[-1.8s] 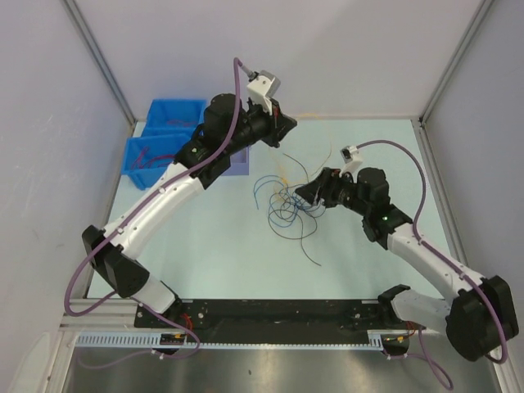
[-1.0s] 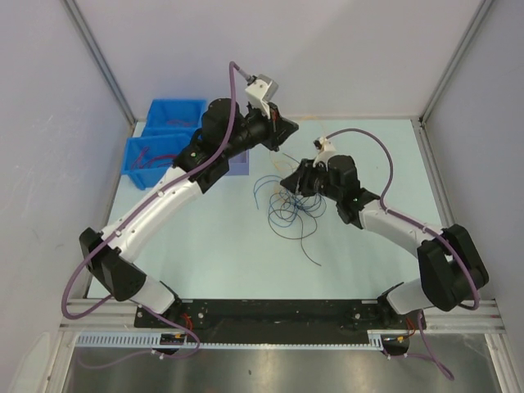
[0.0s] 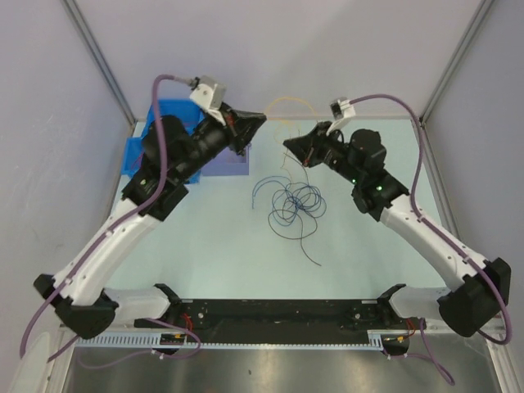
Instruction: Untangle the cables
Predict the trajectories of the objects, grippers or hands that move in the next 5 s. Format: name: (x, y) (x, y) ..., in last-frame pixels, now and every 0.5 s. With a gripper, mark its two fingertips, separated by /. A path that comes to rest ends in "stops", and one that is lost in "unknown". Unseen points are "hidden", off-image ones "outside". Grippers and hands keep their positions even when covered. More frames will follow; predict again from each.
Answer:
yellow cable: (290, 131) (279, 125) (266, 119) (250, 113) (240, 114) (234, 125) (227, 143) (225, 148) stops
robot's left gripper: (266, 116)/(266, 116) (257, 155)/(258, 155) (261, 153)/(262, 154) (249, 139)/(250, 140) (239, 129)/(239, 129) (237, 122)/(237, 122) (222, 123)/(235, 121) (218, 131)/(233, 127) (215, 145)/(230, 141) (248, 171)/(267, 171) (252, 202)/(270, 204)
robot's right gripper: (286, 141)/(286, 141) (286, 124)/(286, 124) (275, 74)/(275, 74) (259, 88)/(259, 88) (236, 86)/(236, 86) (231, 96)/(231, 96) (222, 106)/(233, 107) (232, 121)/(247, 123) (252, 132)/(269, 134) (278, 166)/(295, 169) (310, 188)/(328, 193)

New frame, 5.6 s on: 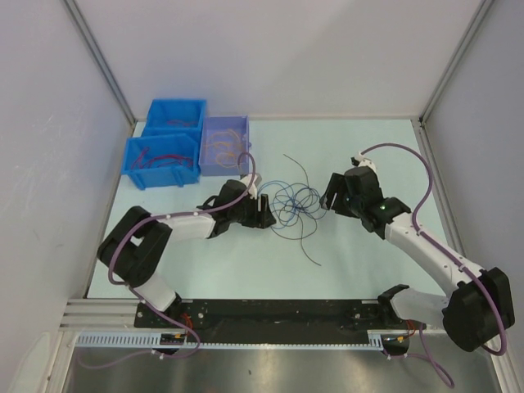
light blue cable: (279, 201) (280, 201) (281, 200) (293, 166) (300, 113) (282, 176) (269, 173) (263, 146) (211, 126) (228, 111) (176, 79)
robot's left gripper: (261, 219)/(276, 221) (265, 219)/(273, 220) (271, 212)/(271, 212) (281, 147)/(281, 147) (274, 103)/(274, 103) (266, 150)/(266, 150) (255, 159)/(255, 159) (249, 124)/(249, 124) (219, 119)/(219, 119) (197, 97)/(197, 97) (166, 62)/(166, 62)
robot's right gripper: (322, 200)/(340, 205) (322, 203)/(341, 208) (320, 204)/(338, 209) (321, 200)/(339, 204) (330, 197)/(348, 202) (334, 197)/(351, 202) (336, 204)/(354, 210) (337, 211)/(354, 216) (333, 218)/(348, 222) (331, 218)/(346, 222) (330, 221)/(344, 225)

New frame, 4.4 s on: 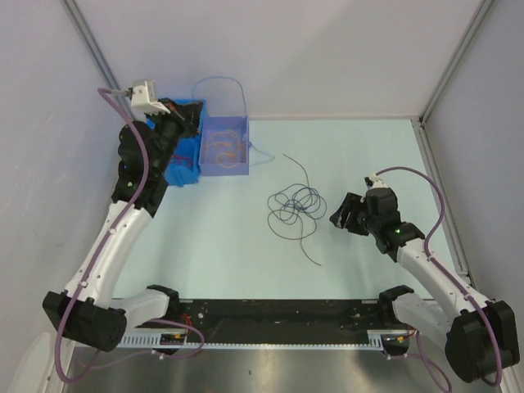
light blue cable: (233, 115) (181, 82) (171, 72) (173, 82) (172, 100) (176, 117) stops
robot's left gripper: (201, 102)/(201, 102) (171, 69)/(171, 69) (152, 45)/(152, 45) (165, 69)/(165, 69) (165, 83)/(165, 83) (150, 91)/(171, 80) (170, 101)/(195, 91) (232, 165)/(257, 165) (244, 199)/(266, 199) (259, 208)/(274, 209) (267, 205)/(275, 205)

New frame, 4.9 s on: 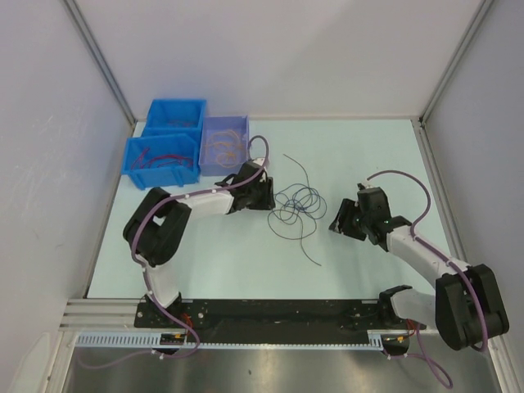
dark blue cable: (296, 201) (296, 201) (299, 189) (298, 173) (296, 164) (298, 165) (301, 166) (305, 166) (315, 163) (330, 154) (331, 154)
dark blue cable: (300, 203) (300, 203) (301, 202) (292, 202) (284, 202) (284, 200) (286, 200) (287, 199) (295, 208) (309, 228) (307, 234)
dark brown cable: (296, 213) (296, 213) (297, 213) (290, 211) (281, 214) (274, 223) (274, 225) (275, 227) (275, 230) (273, 234) (270, 239)
robot's left gripper: (265, 205)/(275, 205) (272, 205)/(272, 205) (285, 181)/(285, 181) (290, 119)/(290, 119) (300, 131)/(300, 131) (300, 132)/(300, 132) (302, 131)/(302, 131) (302, 132)/(302, 132) (274, 146)/(293, 155) (279, 164)/(288, 168) (273, 180)/(286, 186)
robot's right gripper: (331, 227)/(343, 231) (329, 226)/(341, 230) (325, 205)/(338, 209) (326, 175)/(339, 173) (305, 181)/(318, 177) (295, 199)/(309, 196) (291, 186)/(303, 184) (294, 171)/(294, 171) (311, 130)/(311, 130) (319, 131)/(319, 131) (326, 129)/(326, 129)

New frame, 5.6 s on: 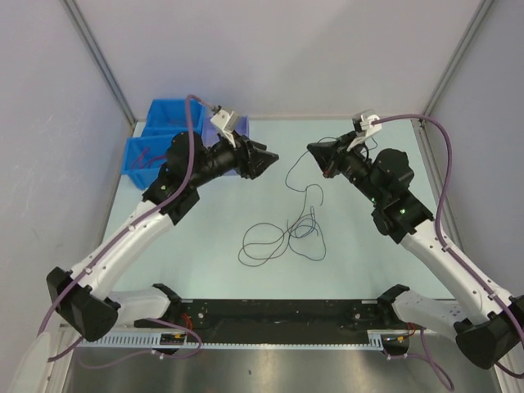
dark blue cable: (323, 162) (315, 165) (315, 162) (281, 128) (225, 80) (197, 87) (186, 99) (183, 113) (180, 123) stops
robot's left gripper: (267, 148)/(278, 156) (292, 162)/(297, 167) (297, 160)/(297, 160) (254, 108)/(254, 108) (210, 76)/(210, 76) (170, 65)/(170, 65) (155, 80)/(155, 80) (148, 87)/(160, 77) (151, 97)/(172, 81) (203, 125)/(228, 115) (256, 156)/(279, 158)
robot's right gripper: (309, 144)/(309, 144) (301, 151)/(301, 151) (293, 156)/(309, 148) (306, 174)/(330, 171) (305, 207)/(326, 207) (304, 208)/(324, 208) (306, 208)/(325, 208) (305, 208)/(325, 209) (306, 207)/(325, 208) (313, 203)/(333, 205) (333, 197)/(352, 204)

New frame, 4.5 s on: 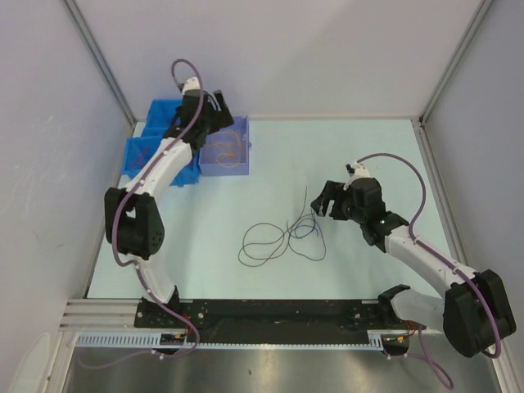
dark blue cable: (307, 234) (307, 234) (307, 234) (307, 232) (314, 204) (303, 178) (296, 174) (296, 180) (279, 147) (238, 121) (213, 102)
robot's left gripper: (204, 125)/(228, 115) (256, 156)/(279, 158) (298, 201)/(318, 208) (313, 213)/(313, 213) (332, 157)/(332, 157) (310, 144)/(310, 144) (305, 146)/(305, 146) (301, 138)/(301, 138) (285, 116)/(285, 116) (238, 82)/(238, 82) (205, 68)/(205, 68)
robot's right gripper: (313, 203)/(333, 205) (333, 197)/(352, 204) (345, 200)/(365, 208) (346, 204)/(366, 212) (346, 204)/(367, 213) (346, 206)/(367, 214) (343, 208)/(363, 216) (331, 209)/(348, 215) (326, 209)/(342, 215) (325, 216)/(341, 222) (318, 221)/(333, 227)

